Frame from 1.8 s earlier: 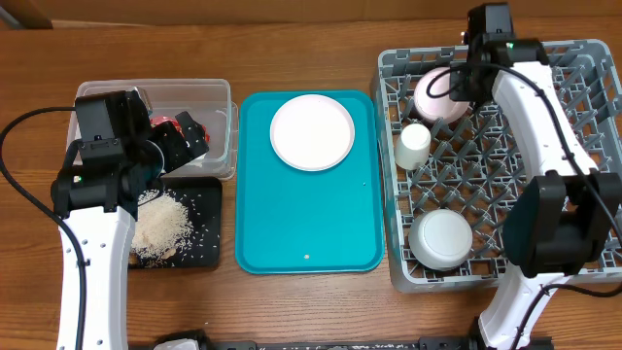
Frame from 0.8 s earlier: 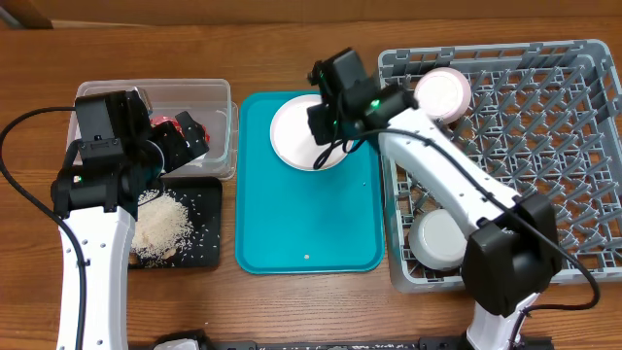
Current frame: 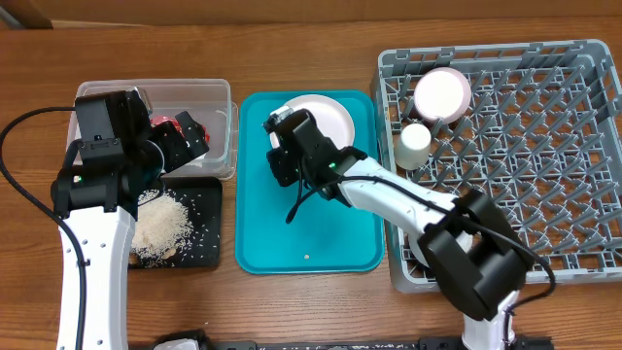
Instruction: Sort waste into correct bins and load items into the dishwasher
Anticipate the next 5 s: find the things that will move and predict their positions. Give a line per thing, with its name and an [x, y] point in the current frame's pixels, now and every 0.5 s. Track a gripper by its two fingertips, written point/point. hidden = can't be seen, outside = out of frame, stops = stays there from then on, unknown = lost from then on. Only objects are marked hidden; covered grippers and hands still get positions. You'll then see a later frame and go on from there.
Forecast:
pale pink plate: [312, 132] [312, 132] [311, 135] [313, 139] [314, 140] [310, 133] [361, 134] [426, 137] [457, 145] [461, 158] [457, 159]
robot's right gripper: [271, 158]/[285, 150] [277, 169]/[293, 160] [281, 172]/[295, 164] [285, 174]/[294, 168] [286, 173]/[286, 173] [283, 159]/[284, 159] [400, 119]/[400, 119] [446, 122]/[446, 122] [449, 123]/[450, 123] [447, 117]/[460, 122] [438, 83]/[455, 89]

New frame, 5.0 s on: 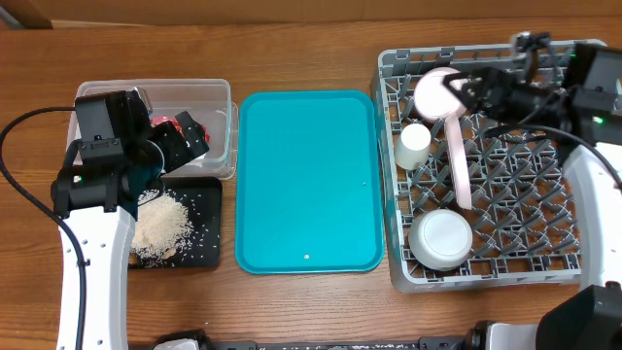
robot's right gripper: [438, 83]/[455, 89] [368, 97]/[409, 93] [369, 98]/[415, 93] [369, 93]/[415, 89] [407, 57]/[466, 45] [463, 164]/[524, 150] [459, 196]/[513, 183] [436, 200]/[483, 192] stops

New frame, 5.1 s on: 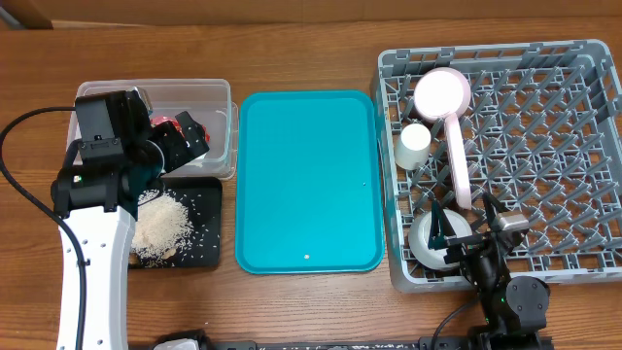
robot's left gripper: [159, 154]/[202, 129] [159, 154]/[202, 129] [144, 154]/[191, 130] [166, 222]/[210, 202] [171, 208]/[213, 197] [166, 211]/[213, 204] [166, 203]/[220, 208] stops

